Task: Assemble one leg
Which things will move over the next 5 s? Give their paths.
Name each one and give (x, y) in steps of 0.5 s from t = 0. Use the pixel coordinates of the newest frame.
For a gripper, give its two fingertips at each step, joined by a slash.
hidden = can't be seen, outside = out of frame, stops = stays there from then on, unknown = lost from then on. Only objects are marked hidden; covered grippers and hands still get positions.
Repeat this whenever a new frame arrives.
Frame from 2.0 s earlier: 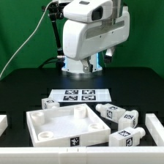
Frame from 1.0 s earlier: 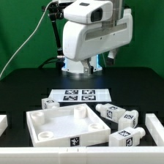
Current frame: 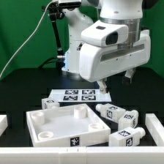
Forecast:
white table leg: (111, 112) (111, 112) (111, 112) (111, 112) (111, 112) (111, 112) (111, 112) (111, 112) (111, 111) (109, 106) (106, 97)
robot gripper: (105, 93)/(126, 84) (107, 93)/(129, 87) (104, 94)/(126, 88) (104, 99)/(122, 91) (105, 108)/(122, 99) (106, 110)/(124, 101) (108, 117)/(126, 108) (108, 119)/(124, 109) (110, 115)/(120, 109) (108, 110)/(118, 103) (103, 99)/(115, 93)

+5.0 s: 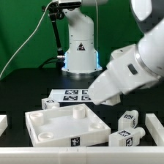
white table leg: (106, 97) (97, 92) (98, 77) (96, 81) (94, 85) (91, 89) (83, 95) (98, 100) (99, 107) (99, 108) (98, 109)
robot gripper: (103, 99)/(115, 93) (97, 89)/(110, 84) (97, 71)/(110, 68) (93, 72)/(107, 70) (89, 74)/(103, 72) (85, 77)/(99, 75) (77, 81)/(92, 81) (91, 86)/(107, 84) (91, 92)/(107, 90) (92, 93)/(108, 92) (88, 96)/(108, 94)

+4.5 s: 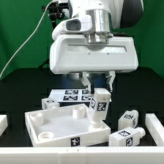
white square tabletop: (67, 127) (65, 127) (64, 127) (63, 127) (63, 127) (63, 127) (63, 127) (63, 127) (63, 127) (64, 127) (69, 127)
white table leg: (99, 108) (98, 109) (96, 111) (96, 112) (96, 112) (96, 112) (96, 112) (96, 112) (93, 112) (93, 112) (95, 112)
robot gripper: (92, 93)/(108, 92) (88, 96)/(108, 94) (83, 98)/(108, 96) (83, 97)/(111, 94) (86, 94)/(117, 89) (86, 93)/(118, 87) (81, 97)/(114, 91) (77, 103)/(109, 97) (83, 103)/(102, 99) (85, 103)/(101, 99) (86, 102)/(103, 101)

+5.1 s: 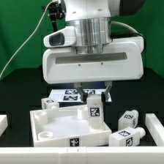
white square tabletop: (70, 127) (77, 128) (82, 128) (82, 128) (82, 128) (82, 128) (82, 128) (84, 128) (94, 127) (103, 126) (105, 126)
white table leg: (95, 112) (104, 113) (111, 113) (112, 113) (112, 113) (112, 113) (112, 113) (114, 113) (122, 113) (129, 114) (131, 114)
white table leg: (128, 121) (128, 121) (128, 121) (128, 121) (128, 121) (128, 121) (128, 121) (129, 121) (135, 120) (140, 120) (141, 120)
white table leg: (126, 138) (130, 139) (133, 140) (133, 140) (133, 140) (133, 140) (133, 140) (135, 140) (143, 141) (151, 141) (153, 141)
robot gripper: (86, 102)/(103, 101) (94, 101)/(110, 102) (100, 100)/(117, 103) (96, 101)/(127, 102) (96, 104)/(130, 99) (99, 104)/(127, 99) (103, 104)/(124, 99) (107, 103)/(123, 100) (115, 102)/(130, 102) (123, 101)/(136, 103) (121, 103)/(140, 103)

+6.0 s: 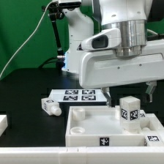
robot gripper: (112, 107)/(147, 102) (119, 106)/(141, 102) (121, 105)/(139, 103) (120, 105)/(139, 105) (126, 103)/(141, 107) (124, 102)/(147, 108) (118, 104)/(154, 107) (118, 105)/(152, 106) (121, 106)/(146, 105) (123, 107)/(141, 105) (122, 106)/(140, 106)

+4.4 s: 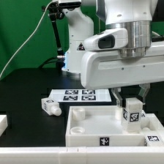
robot gripper: (123, 107)/(141, 105) (122, 106)/(140, 106) (122, 104)/(139, 108) (123, 104)/(142, 108) (118, 105)/(149, 108) (115, 107)/(151, 106) (114, 109)/(147, 105) (120, 108)/(140, 105) (120, 107)/(139, 108) (124, 105)/(140, 109) (122, 103)/(145, 111)

